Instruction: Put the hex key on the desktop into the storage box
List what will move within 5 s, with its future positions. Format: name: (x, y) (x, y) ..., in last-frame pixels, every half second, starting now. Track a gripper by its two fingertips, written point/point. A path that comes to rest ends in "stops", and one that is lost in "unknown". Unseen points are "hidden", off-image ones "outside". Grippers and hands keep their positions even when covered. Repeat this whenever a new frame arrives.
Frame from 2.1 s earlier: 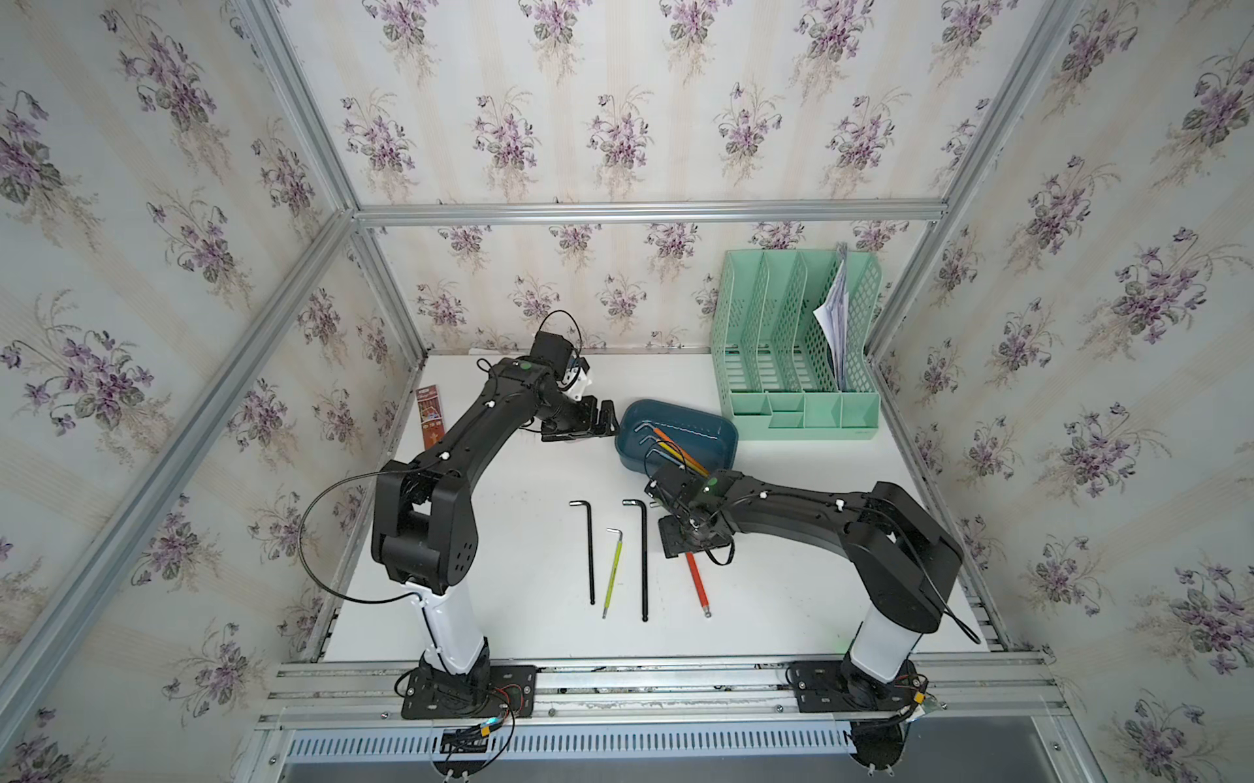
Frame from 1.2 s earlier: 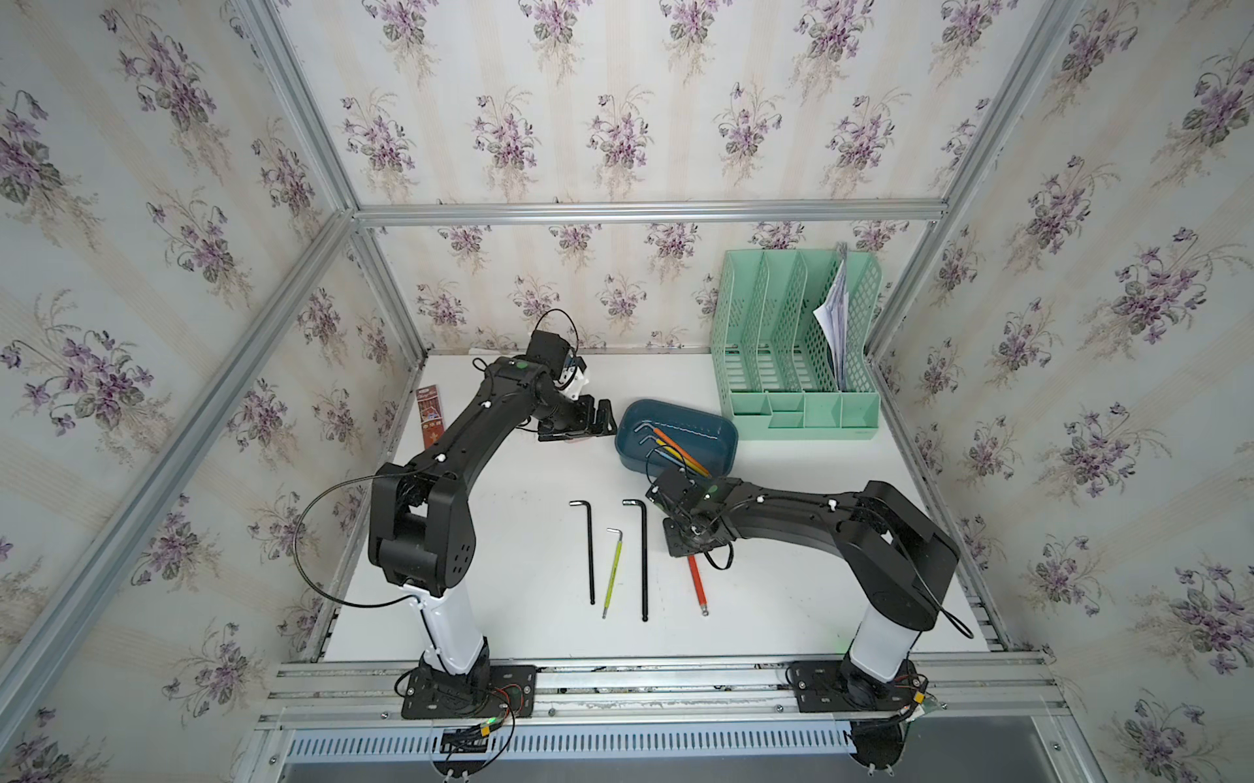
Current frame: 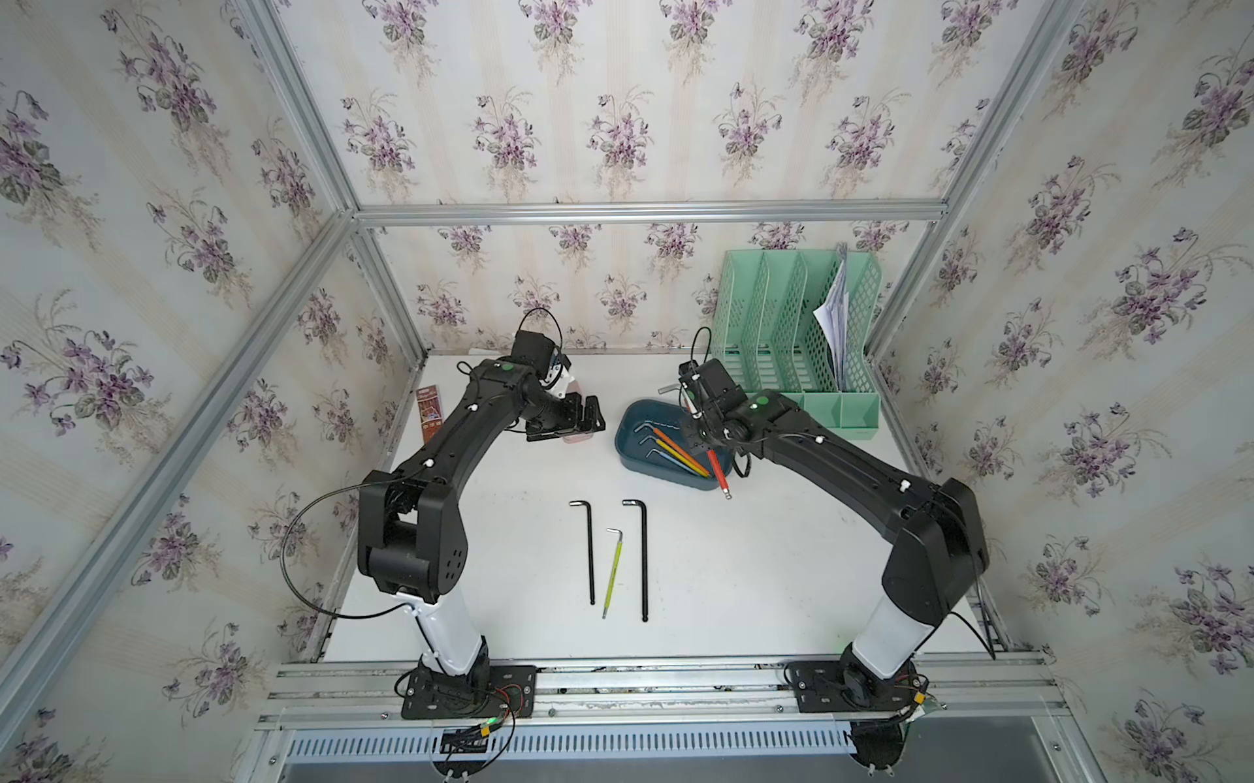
red hex key: (701, 440) (678, 423) (680, 438) (682, 444) stops
large black hex key: (643, 558) (643, 558) (643, 558) (643, 558) (643, 558) (643, 558) (652, 559) (674, 561) (699, 560) stops
robot's right gripper: (695, 429)/(700, 426) (670, 412)/(674, 409) (672, 428)/(676, 425) (673, 434)/(678, 430) (674, 416)/(690, 407) (673, 483)/(699, 479) (638, 527)/(667, 519) (644, 546)/(672, 538) (693, 545)/(723, 538) (678, 553)/(705, 547) (680, 561)/(704, 554)

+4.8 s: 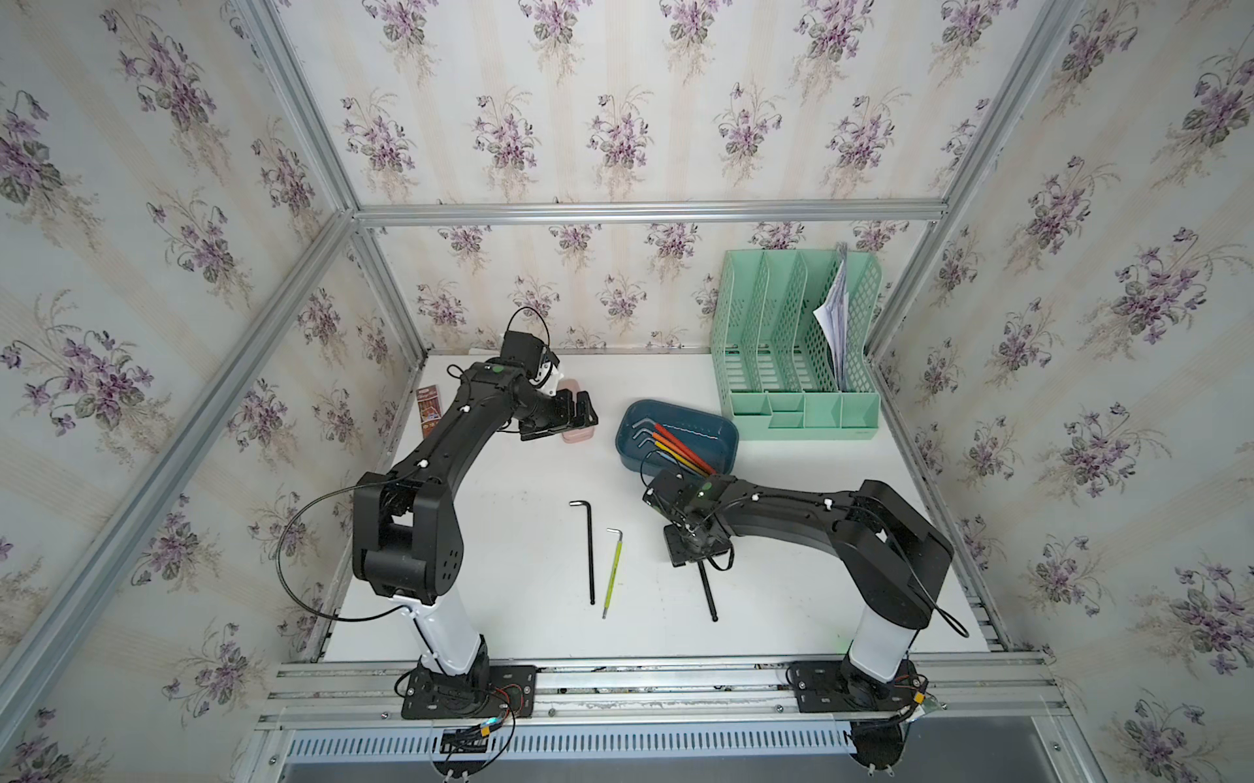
large black hex key: (699, 560) (691, 560) (709, 552) (701, 503) (690, 453) (681, 431) (681, 440) stops
robot's left gripper: (555, 430)/(596, 421) (555, 431)/(596, 422) (555, 431)/(596, 421) (555, 431)/(596, 421) (551, 430)/(593, 420) (550, 430)/(592, 420) (546, 429)/(587, 418) (545, 429)/(586, 419) (543, 421)/(584, 412) (529, 424)/(573, 416) (519, 426)/(563, 416)
robot's right gripper: (678, 557)/(703, 550) (683, 558)/(691, 556) (702, 540)/(706, 539) (689, 500)/(692, 499) (686, 444)/(689, 442) (672, 421)/(675, 418) (674, 435)/(677, 433) (668, 432)/(683, 421) (683, 425)/(703, 417) (667, 486)/(691, 481) (620, 547)/(644, 540)

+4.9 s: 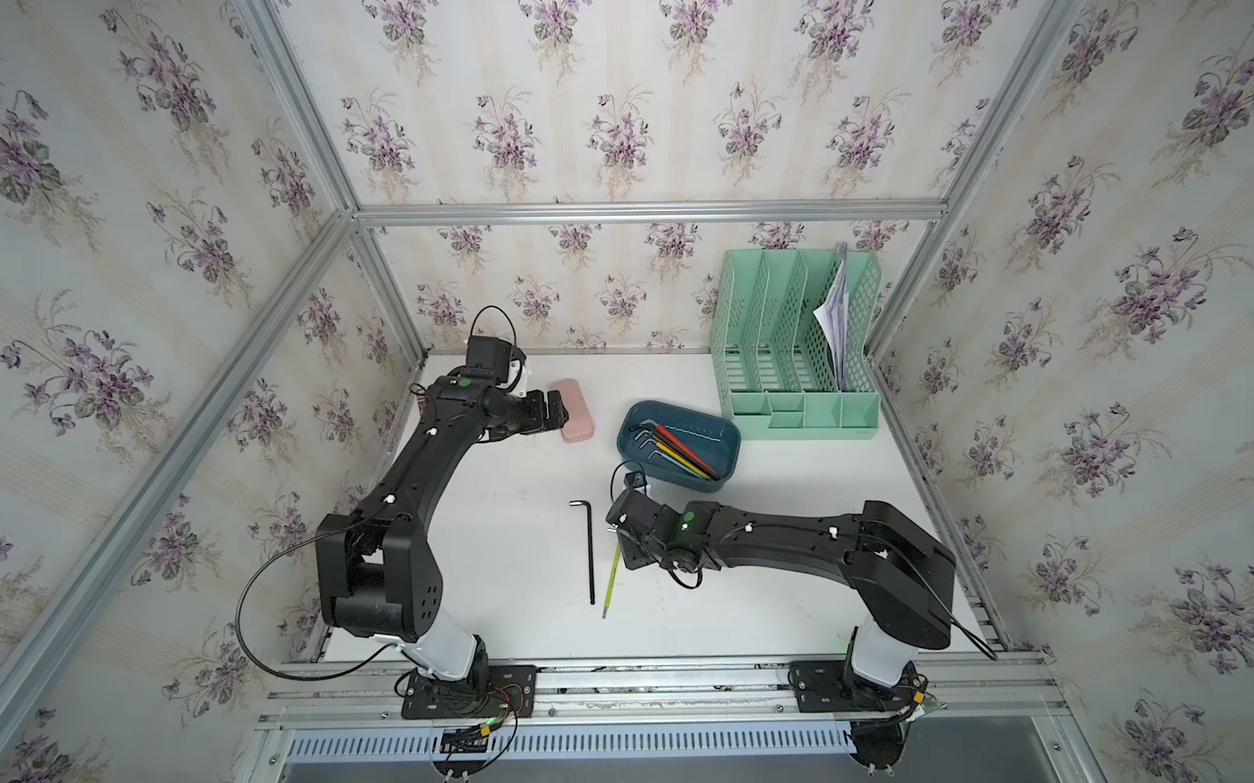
lime green hex key: (613, 572) (613, 572) (621, 574) (649, 572) (649, 572) (651, 574) (652, 572) (669, 556) (681, 527) (690, 487) (689, 462)
robot's right gripper: (624, 543)/(648, 536) (607, 559)/(631, 551) (622, 558)/(647, 550) (640, 545)/(667, 540) (651, 569)/(676, 566) (649, 571)/(672, 570) (657, 567)/(658, 567) (662, 556)/(664, 556) (678, 516)/(680, 515) (689, 470)/(691, 470) (677, 445)/(679, 444)

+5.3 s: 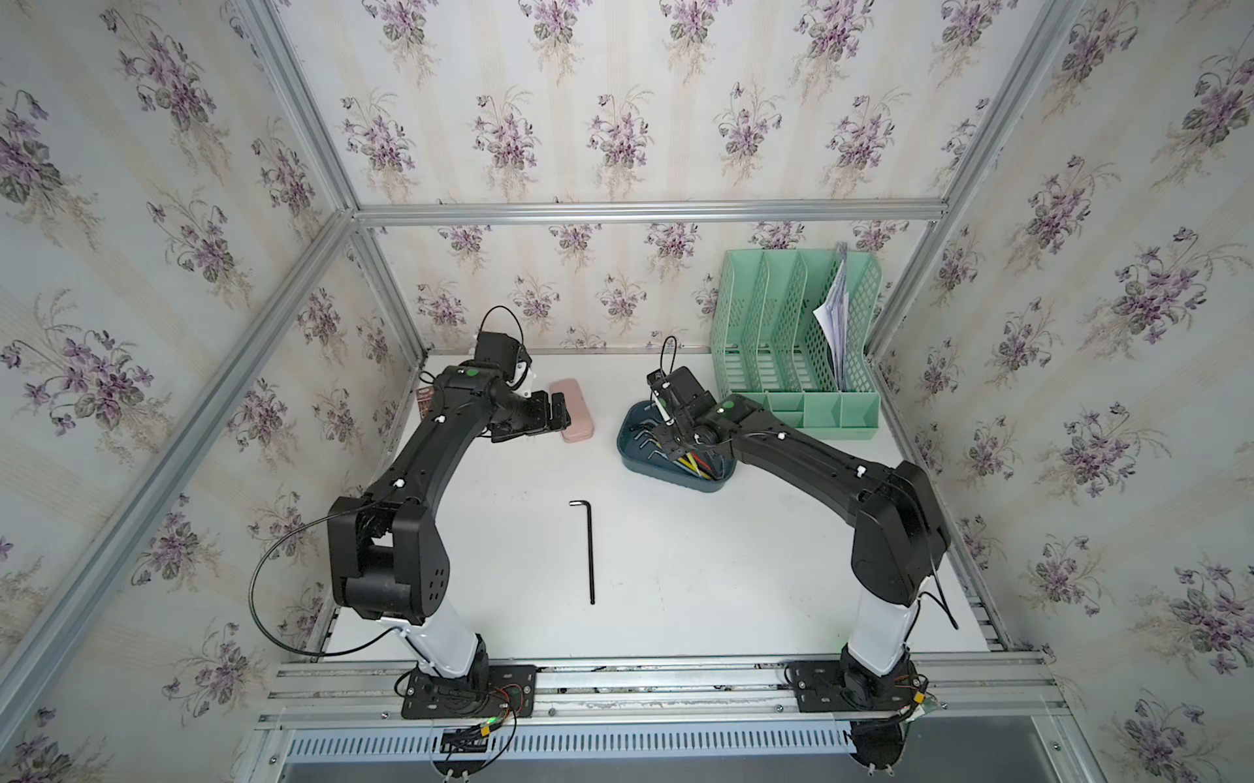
smaller black hex key: (588, 550) (588, 550) (588, 550) (588, 550) (588, 550) (588, 550) (588, 550) (608, 550) (666, 552) stops
robot's left gripper: (524, 431)/(569, 422) (514, 434)/(560, 427) (515, 429)/(561, 423) (521, 423)/(565, 416) (520, 422)/(564, 413) (502, 418)/(546, 405) stops
robot's right gripper: (672, 433)/(674, 431) (682, 428)/(684, 427) (678, 444)/(688, 436) (687, 431)/(706, 424) (685, 499)/(708, 494) (622, 501)/(647, 497) (584, 539)/(608, 532) (610, 541)/(635, 535) (657, 549)/(683, 544) (658, 548)/(680, 542) (654, 542)/(669, 538)

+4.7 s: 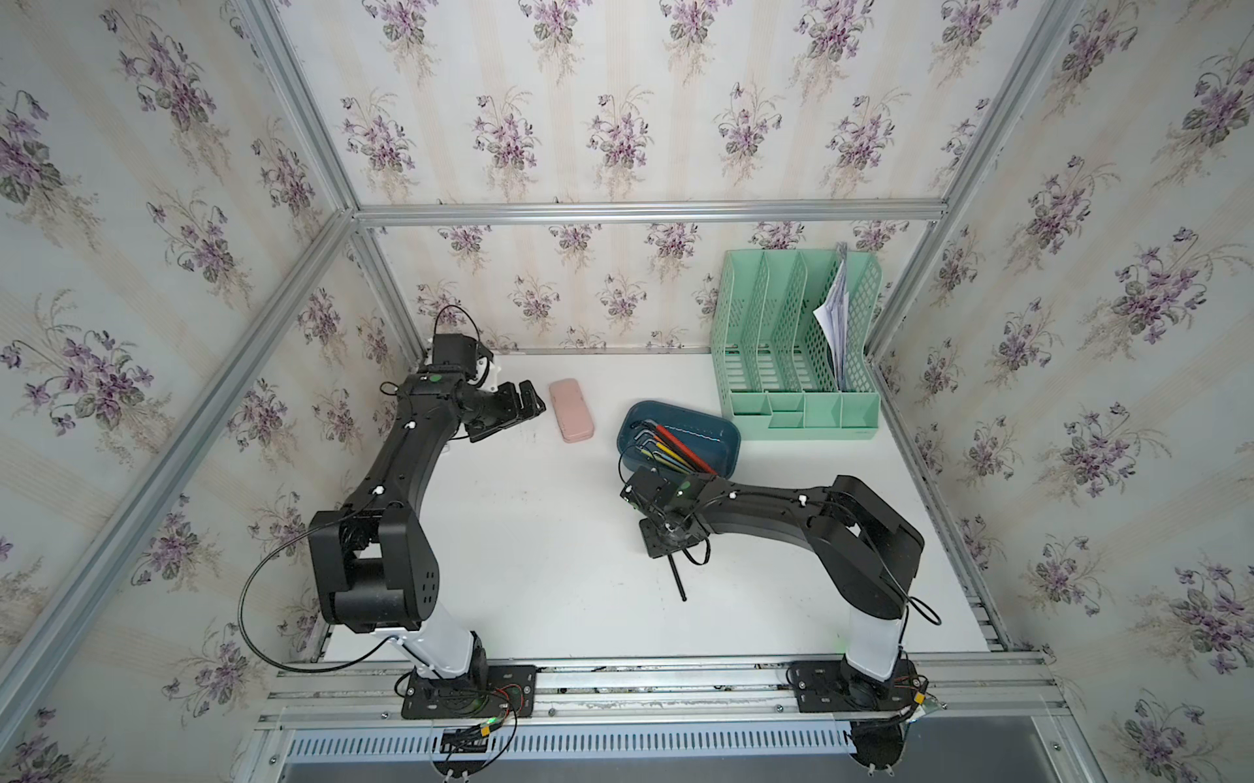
smaller black hex key: (666, 552) (662, 549) (666, 550) (689, 535) (698, 486) (693, 442) (681, 423) (678, 429) (678, 441) stops
robot's left gripper: (503, 425)/(544, 407) (503, 426)/(544, 408) (503, 426)/(544, 408) (503, 427)/(544, 409) (504, 427)/(544, 410) (504, 428)/(544, 410) (504, 428)/(545, 410) (504, 429)/(545, 411) (493, 427)/(536, 412) (468, 426)/(518, 420) (440, 459)/(491, 449)
robot's right gripper: (655, 548)/(674, 542) (653, 534)/(665, 531) (658, 527)/(660, 527) (677, 508)/(679, 508) (686, 458)/(688, 457) (681, 413)/(683, 412) (664, 412)/(666, 411) (661, 421)/(662, 420) (662, 427)/(681, 413) (735, 429)/(785, 416) (802, 436)/(854, 444)

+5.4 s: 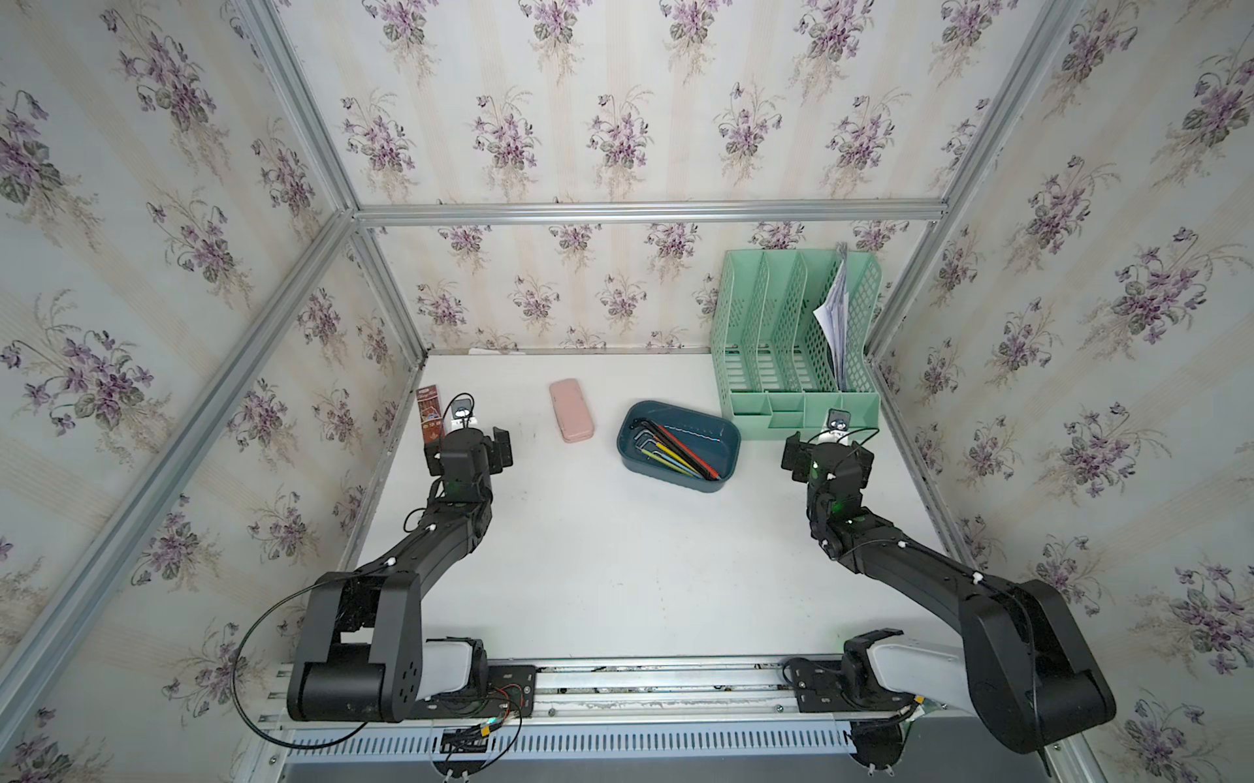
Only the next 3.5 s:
robot's left gripper: (443, 439)/(494, 431) (453, 458)/(502, 452) (470, 458)/(518, 458) stops

